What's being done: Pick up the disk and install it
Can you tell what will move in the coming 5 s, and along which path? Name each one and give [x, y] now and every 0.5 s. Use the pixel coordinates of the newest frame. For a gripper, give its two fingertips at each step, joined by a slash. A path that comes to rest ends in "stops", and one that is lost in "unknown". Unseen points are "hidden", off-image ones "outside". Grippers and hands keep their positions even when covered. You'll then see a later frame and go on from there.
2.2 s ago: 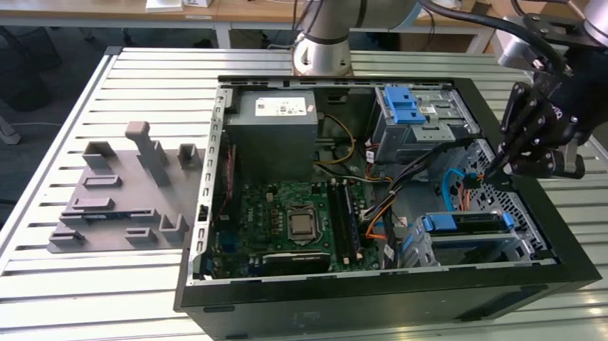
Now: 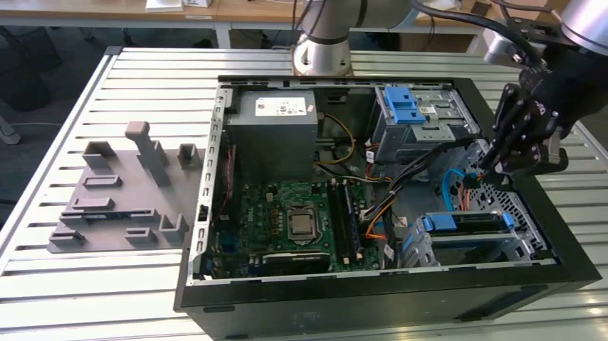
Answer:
gripper: [489, 169]/[491, 179] [491, 174]/[493, 181] [491, 176]/[492, 179] [488, 176]/[490, 180] [488, 178]/[490, 182] [490, 184]/[491, 188] [493, 191]/[494, 195] [493, 192]/[496, 196] [494, 194]/[496, 198] stops

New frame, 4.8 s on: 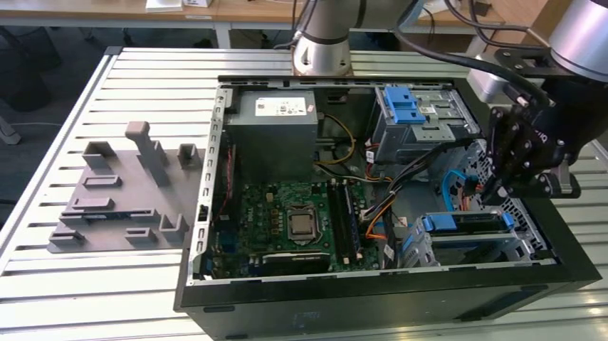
gripper: [491, 196]/[494, 200] [492, 197]/[494, 201] [491, 197]/[494, 202] [488, 193]/[491, 197] [488, 197]/[490, 201] [488, 201]/[491, 206] [489, 204]/[491, 209] stops

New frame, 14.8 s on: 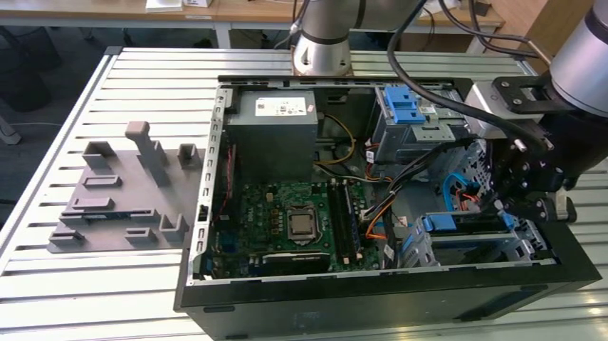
gripper: [490, 208]/[490, 208] [493, 205]/[493, 205] [496, 202]/[496, 202] [496, 200]/[496, 200] [491, 200]/[491, 200] [486, 199]/[486, 199] [483, 198]/[483, 199] [482, 196]/[482, 196] [483, 194]/[483, 194] [480, 192]/[480, 192] [479, 189]/[479, 190]

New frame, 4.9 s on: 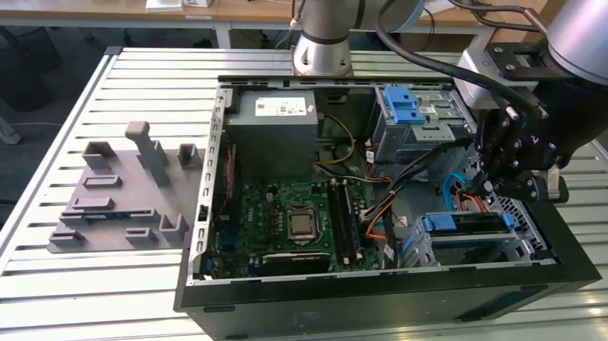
gripper: [479, 190]/[479, 190] [477, 185]/[477, 186] [474, 180]/[476, 185] [471, 177]/[476, 187] [470, 178]/[475, 189] [468, 180]/[473, 190] [467, 183]/[472, 193] [467, 185]/[470, 192] [466, 183]/[468, 188] [466, 186]/[468, 190] [466, 190]/[469, 195]

